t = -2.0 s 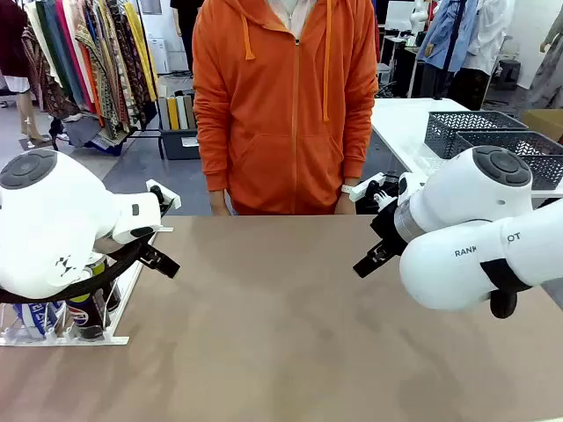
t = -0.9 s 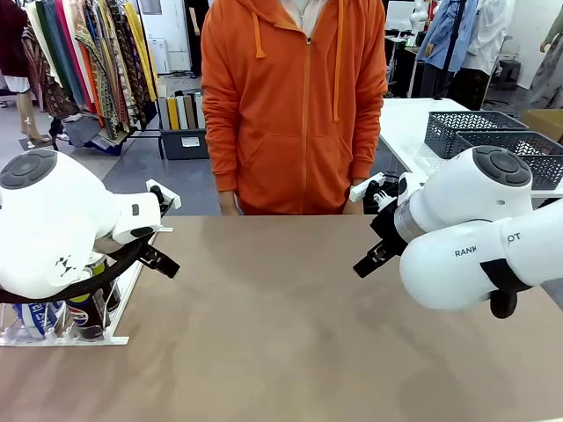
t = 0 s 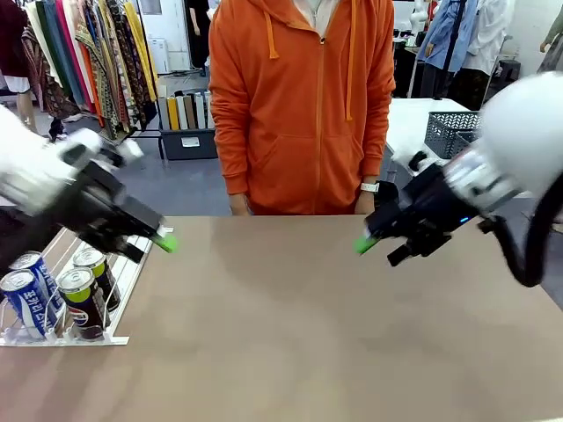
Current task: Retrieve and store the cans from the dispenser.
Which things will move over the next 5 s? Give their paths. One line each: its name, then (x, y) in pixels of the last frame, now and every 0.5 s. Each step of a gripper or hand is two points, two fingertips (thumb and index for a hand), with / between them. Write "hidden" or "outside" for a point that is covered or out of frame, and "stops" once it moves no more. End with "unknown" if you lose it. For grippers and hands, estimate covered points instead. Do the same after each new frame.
dark gray plastic basket: (510, 161) (510, 161) (510, 161) (510, 161) (486, 159) (486, 196) (442, 251) (436, 275) (435, 280) stops
hand on the left: (250, 219)/(245, 229) (313, 215)/(307, 224) (401, 188)/(401, 198) (479, 150)/(490, 167) (452, 140)/(470, 156) (419, 159)/(432, 179) (376, 185)/(370, 208) (368, 204)/(362, 227) (329, 210)/(322, 226) (281, 212)/(274, 222) (245, 217)/(239, 227)
hand on the right: (355, 215)/(360, 224) (375, 202)/(372, 211) (404, 169)/(405, 176) (445, 135)/(457, 135) (428, 129)/(439, 128) (448, 148)/(463, 147) (437, 189)/(455, 192) (437, 211)/(448, 211) (399, 213)/(408, 215) (350, 211)/(359, 215) (347, 216)/(352, 224)
robot's left gripper: (176, 251)/(147, 260) outside outside outside outside outside (56, 280)/(6, 272) (56, 281)/(5, 273) (86, 276)/(35, 271) (97, 290)/(48, 288) (105, 295)/(58, 295)
robot's right gripper: (385, 265)/(353, 252) (532, 212)/(537, 161) outside outside stops

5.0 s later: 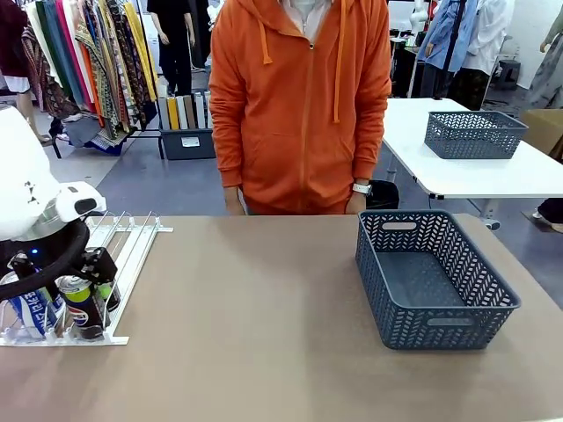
black Pepsi can: (84, 304) (84, 305) (81, 303) (63, 283) (18, 229) (82, 240) (174, 269) (252, 294) (262, 304) stops
black Pepsi can: (98, 280) (98, 280) (98, 280) (96, 284) (86, 300) stops
hand on the left: (245, 217)/(239, 227) (247, 216)/(242, 227) (248, 216)/(243, 227) (248, 216)/(243, 227) (249, 216)/(244, 227) (255, 216)/(250, 227) (264, 216)/(258, 227) (270, 216)/(265, 227) outside outside outside
hand on the right: (347, 216)/(352, 224) (347, 216)/(352, 225) (350, 217)/(355, 226) (350, 217)/(354, 226) (348, 216)/(352, 225) (353, 216)/(358, 225) (360, 216)/(365, 225) (367, 216)/(372, 225) (372, 216)/(377, 225) stops
robot's left gripper: (105, 295)/(58, 295) (101, 298)/(68, 297) (101, 298)/(70, 297) (79, 280)/(44, 279) outside outside (88, 222)/(51, 222) (279, 288)/(247, 282) (277, 308)/(251, 297) (274, 305)/(247, 295) (286, 286)/(244, 273)

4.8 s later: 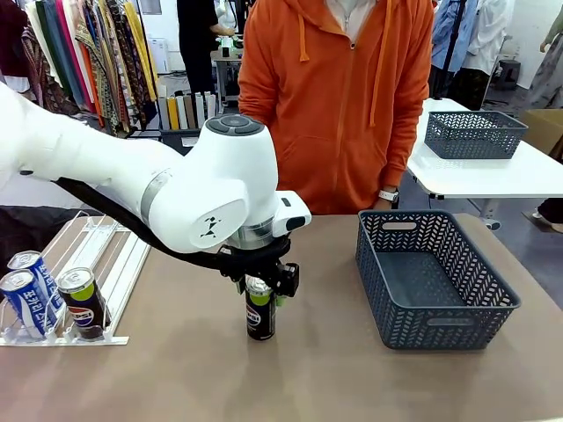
black Pepsi can: (260, 306) (260, 306) (260, 306) (260, 306) (298, 269) (399, 235) (426, 243) stops
hand on the left: outside (323, 197)/(319, 208) (304, 215)/(278, 238) (289, 274)/(241, 296) (316, 245)/(295, 268) (405, 211)/(417, 231) (426, 218)/(446, 241) (378, 188)/(385, 202) (330, 191)/(330, 202) (284, 204)/(282, 214) (238, 217)/(233, 227)
hand on the right: (372, 217)/(376, 226) (371, 217)/(375, 226) (370, 216)/(374, 225) (367, 214)/(372, 223) (366, 214)/(371, 222) outside outside (364, 214)/(369, 222) (358, 214)/(362, 223) (349, 215)/(354, 224) (341, 216)/(347, 225)
robot's left gripper: (280, 302)/(246, 290) (278, 239)/(228, 230) (127, 159)/(80, 177) outside outside outside outside (50, 235)/(3, 250) (86, 259)/(40, 263) (98, 290)/(53, 291) (107, 296)/(63, 296)

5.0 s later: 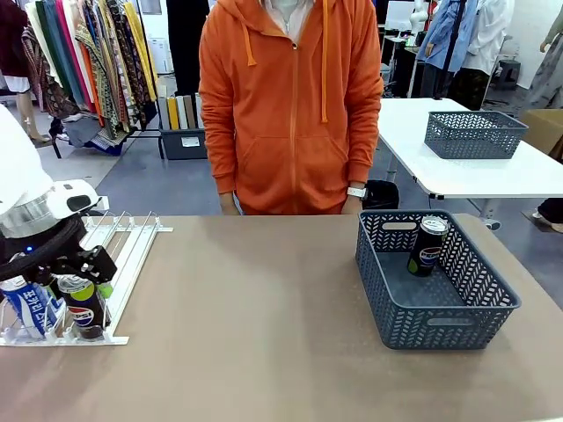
black Pepsi can: (84, 303) (84, 303) (84, 303) (52, 265) (39, 243) (54, 243) (172, 275) (240, 293) (249, 293) stops
hand on the left: (238, 217)/(233, 227) (237, 218)/(230, 229) (247, 217)/(242, 228) (270, 217)/(264, 228) (282, 217)/(276, 228) (278, 216)/(273, 227) (275, 216)/(270, 227) outside outside outside (303, 207)/(296, 216)
hand on the right: (341, 216)/(347, 225) (347, 216)/(352, 225) (351, 216)/(355, 225) (368, 217)/(372, 226) (376, 217)/(380, 226) (371, 217)/(375, 226) (369, 217)/(373, 226) stops
robot's left gripper: (107, 296)/(63, 296) (104, 292)/(63, 292) (98, 294)/(68, 293) (78, 262)/(44, 262) (38, 202)/outside (49, 223)/(8, 230) (201, 266)/(168, 262) (267, 294)/(240, 283) (267, 291)/(241, 280) (275, 285)/(236, 270) (239, 219)/(188, 216)

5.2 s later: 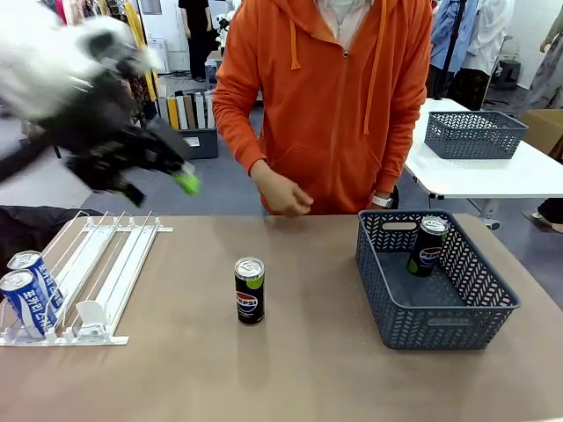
black Pepsi can: (250, 291) (250, 291) (281, 272) (324, 261) (367, 250) (393, 244) stops
hand on the left: (312, 200)/(309, 211) (275, 261)/(230, 280) (297, 249)/(281, 272) (336, 236)/(323, 255) (374, 222)/(366, 239) (364, 211)/(358, 223) (281, 202)/(274, 210) (235, 218)/(229, 229) (231, 221)/(226, 231) (237, 219)/(230, 229) (286, 205)/(282, 214)
hand on the right: (365, 218)/(369, 227) (365, 217)/(369, 226) (362, 216)/(367, 225) (363, 216)/(367, 225) (363, 216)/(367, 224) (357, 216)/(361, 225) (341, 217)/(346, 226) (334, 218)/(339, 227) (340, 222)/(344, 230) (342, 217)/(347, 226) (350, 204)/(354, 212)
robot's left gripper: (194, 190)/(146, 201) outside outside outside outside outside outside outside (20, 256)/outside (26, 278)/outside (37, 281)/outside

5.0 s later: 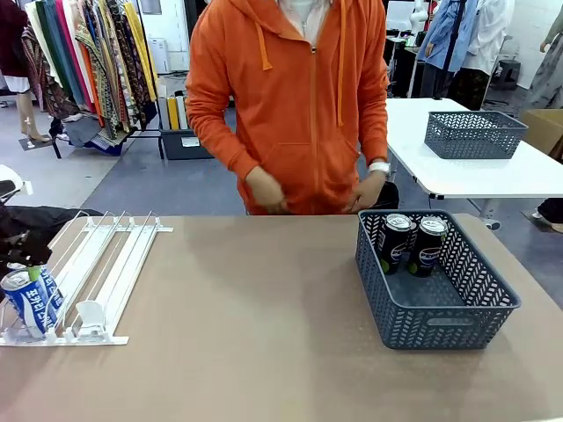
dark gray plastic basket: (435, 280) (435, 280) (441, 260) (455, 229) (479, 198) (504, 168) (514, 162) stops
black Pepsi can: (428, 246) (428, 246) (432, 230) (441, 205) (461, 181) (481, 158) (491, 152) stops
black Pepsi can: (393, 244) (393, 244) (400, 228) (417, 204) (450, 184) (483, 164) (495, 159) stops
blue Pocari Sweat can: (29, 305) (30, 304) (29, 305) (29, 305) (27, 304) (25, 303) (9, 301) hidden hidden (0, 235) (157, 249)
blue Pocari Sweat can: (38, 284) (38, 284) (38, 284) (38, 284) (38, 284) (38, 284) (32, 299) (25, 309) stops
hand on the left: (286, 205)/(282, 214) (365, 207)/(355, 234) (377, 207)/(377, 231) (397, 185)/(406, 208) (444, 172)/(457, 188) (492, 159)/(508, 168) (469, 163)/(473, 179) (328, 210)/(320, 220) (244, 221)/(238, 231) (254, 225)/(248, 236) (260, 225)/(254, 236)
hand on the right: (350, 204)/(354, 212) (442, 204)/(461, 222) (437, 201)/(453, 203) (438, 175)/(454, 179) (446, 156)/(459, 159) (454, 137)/(464, 139) (445, 146)/(454, 147) (395, 196)/(390, 205) (365, 212)/(369, 219) (363, 214)/(369, 222) (366, 210)/(370, 216)
robot's left gripper: (37, 281)/outside (44, 284)/outside (50, 288)/(2, 298) (50, 288)/(3, 296) (39, 293)/(10, 296) (39, 292)/(10, 296) outside outside outside outside (179, 241)/(152, 237)

